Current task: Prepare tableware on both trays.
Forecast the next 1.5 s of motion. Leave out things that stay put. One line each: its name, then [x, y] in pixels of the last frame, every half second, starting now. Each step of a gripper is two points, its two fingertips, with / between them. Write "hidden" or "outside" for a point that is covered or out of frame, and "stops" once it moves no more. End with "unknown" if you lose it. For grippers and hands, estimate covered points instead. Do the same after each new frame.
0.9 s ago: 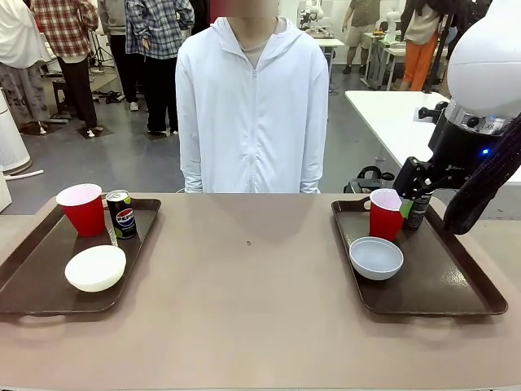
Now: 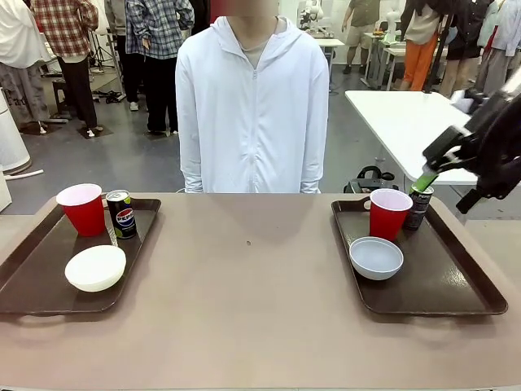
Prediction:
robot's right gripper: [460, 210]/[421, 188] [478, 218]/[461, 183] [496, 207]/[506, 167] [497, 210]/[507, 170]

